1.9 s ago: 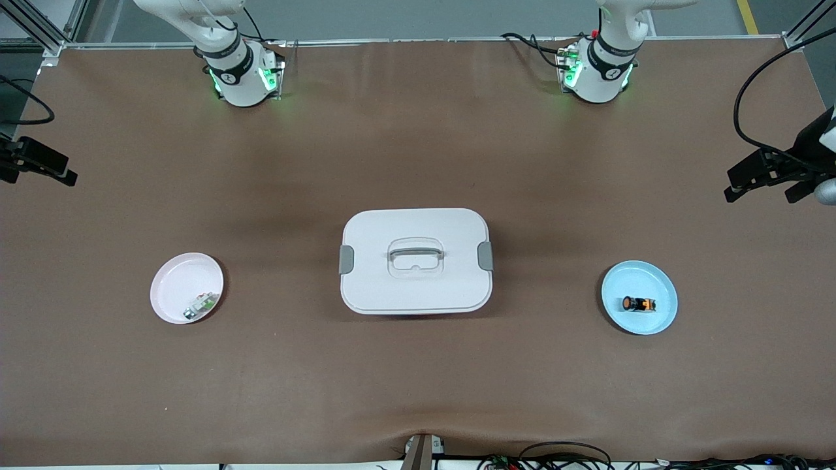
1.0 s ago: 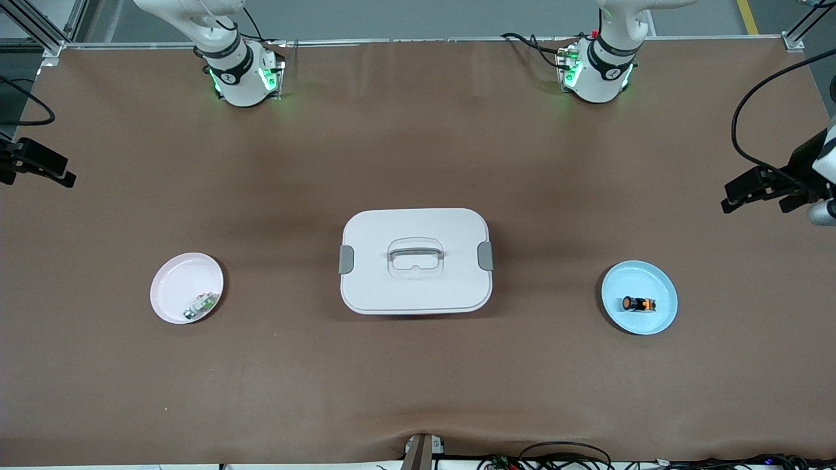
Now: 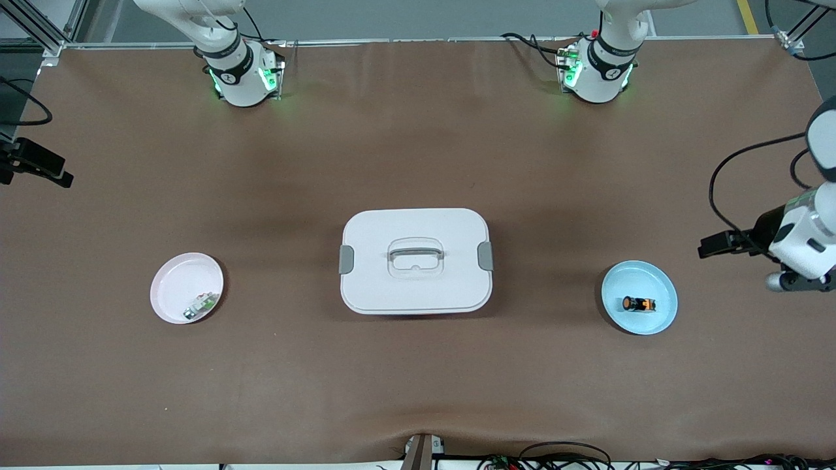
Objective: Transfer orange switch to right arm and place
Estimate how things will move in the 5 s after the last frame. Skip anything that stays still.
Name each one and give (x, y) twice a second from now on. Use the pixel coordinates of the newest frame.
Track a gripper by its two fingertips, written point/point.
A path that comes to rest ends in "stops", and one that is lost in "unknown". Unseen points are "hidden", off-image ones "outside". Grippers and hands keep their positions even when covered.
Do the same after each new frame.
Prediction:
robot's left gripper: (702, 254)/(747, 252) (683, 289)/(724, 286) (654, 314)/(692, 312) (642, 315)/(679, 313) (632, 307)/(667, 305) (628, 302)/(662, 301) (624, 305)/(658, 303) (623, 305)/(657, 303) (625, 305)/(652, 303) stops

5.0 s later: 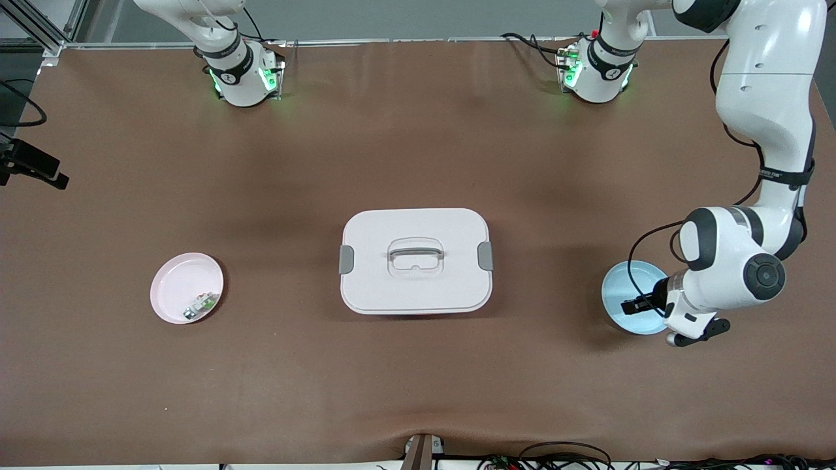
orange and black switch: (639, 305) (657, 294) (656, 239) (584, 208) (511, 176) (438, 160) (392, 165) (375, 172) (367, 176) stops
robot's left gripper: (626, 307)/(650, 299) (647, 292)/(669, 274) (643, 248)/(662, 223) (616, 202)/(629, 173) (512, 186)/(523, 154) (418, 178)/(425, 144) (377, 192)/(381, 158) (361, 204)/(361, 169) stops
robot's right gripper: (9, 180)/(64, 184) (8, 181)/(63, 185) outside/(52, 184) (13, 178)/(66, 180) (95, 178)/(126, 174) (149, 179)/(174, 171) (168, 159)/(189, 147) (234, 150)/(258, 141) (277, 144)/(313, 134) (307, 169)/(344, 160) (331, 179)/(368, 173)

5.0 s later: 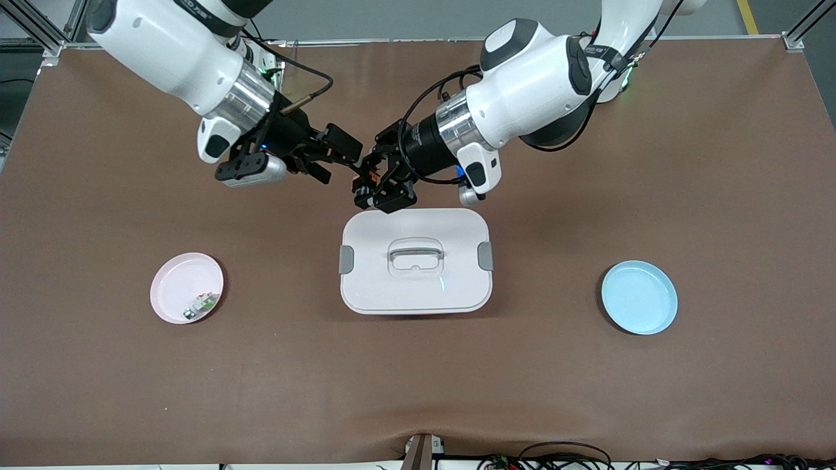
orange and black switch: (367, 176) (367, 176) (367, 176) (368, 176) (370, 175) (370, 175) (371, 175) (332, 193) (289, 212) (228, 230) (205, 252)
robot's left gripper: (358, 204)/(359, 169) (359, 204)/(359, 170) (359, 204)/(360, 170) (359, 204)/(360, 170) (360, 206)/(361, 172) (361, 206)/(362, 172) (364, 210)/(365, 166) (378, 205)/(380, 159) (432, 187)/(439, 141) (501, 174)/(519, 134) (603, 175)/(643, 154)
robot's right gripper: (331, 179)/(368, 173) (351, 177)/(389, 173) (351, 176)/(389, 172) (362, 183)/(388, 180) (366, 186)/(386, 184) (367, 186)/(386, 184) (368, 188)/(388, 186) (352, 192)/(373, 186) (278, 213)/(297, 199) (215, 236)/(231, 219) (192, 263)/(205, 244)

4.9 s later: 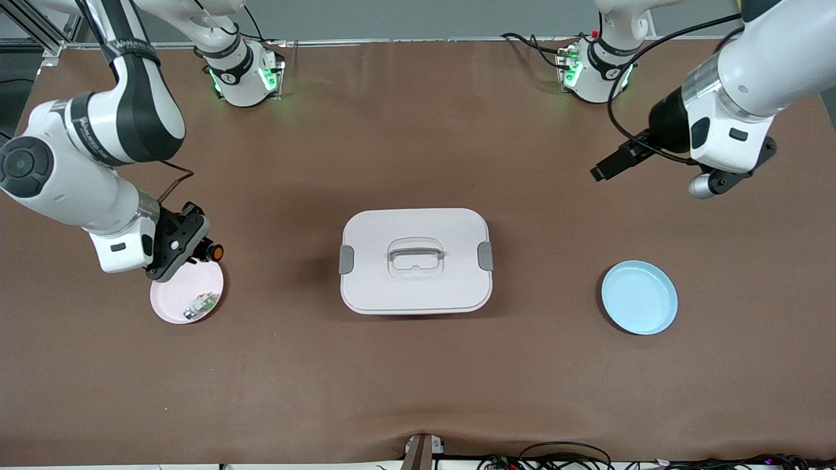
orange and black switch: (206, 251) (195, 265) (185, 277) stops
robot's left gripper: (594, 175)/(630, 150) (685, 182)/(733, 174) (760, 183)/(810, 178) (776, 197)/(825, 193) (772, 198)/(823, 194) (764, 210)/(817, 207) (740, 220)/(793, 219) (742, 198)/(794, 196) (727, 179)/(780, 179) (749, 200)/(806, 199) (726, 188)/(781, 189)
robot's right gripper: (193, 260)/(207, 242) (177, 283)/(187, 264) (174, 287)/(184, 271) (169, 285)/(179, 270) (171, 284)/(180, 268) (169, 285)/(178, 270) (169, 286)/(178, 271) (172, 287)/(182, 273) (161, 293)/(179, 268) (122, 287)/(143, 255) (75, 279)/(107, 248)

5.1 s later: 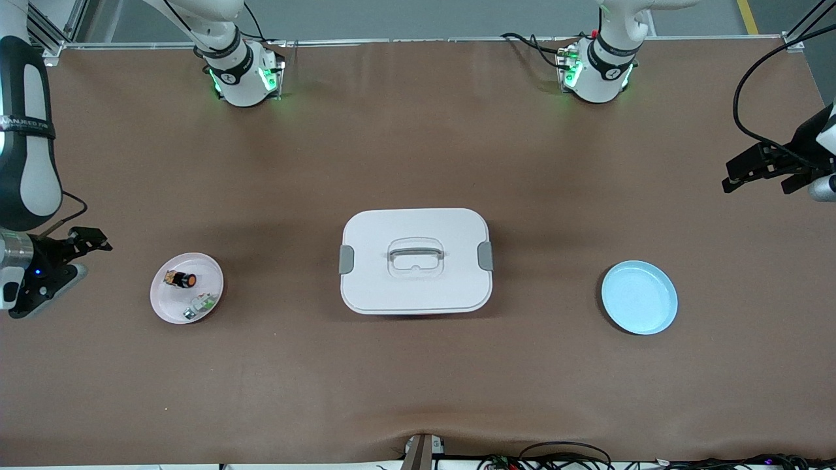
robot's right gripper: (71, 275)/(107, 247) (54, 252)/(99, 234) (46, 228)/(94, 218) (17, 207)/(68, 201) (17, 182)/(68, 180) (30, 179)/(83, 174) (27, 177)/(80, 173) (22, 173)/(80, 170) (19, 172)/(73, 168) (15, 169)/(69, 165) (14, 164)/(68, 165)

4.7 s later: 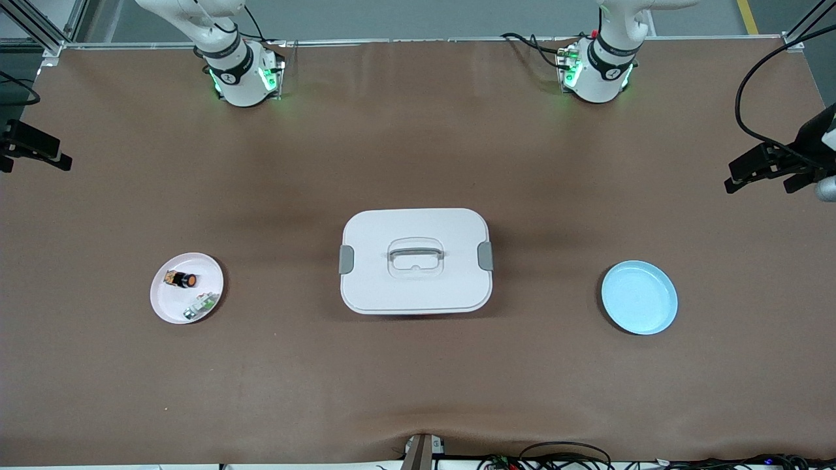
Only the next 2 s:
robot's right gripper: (14, 167)/(68, 165) (15, 163)/(68, 166) (19, 158)/(72, 160) (31, 158)/(83, 162) (29, 158)/(80, 162)

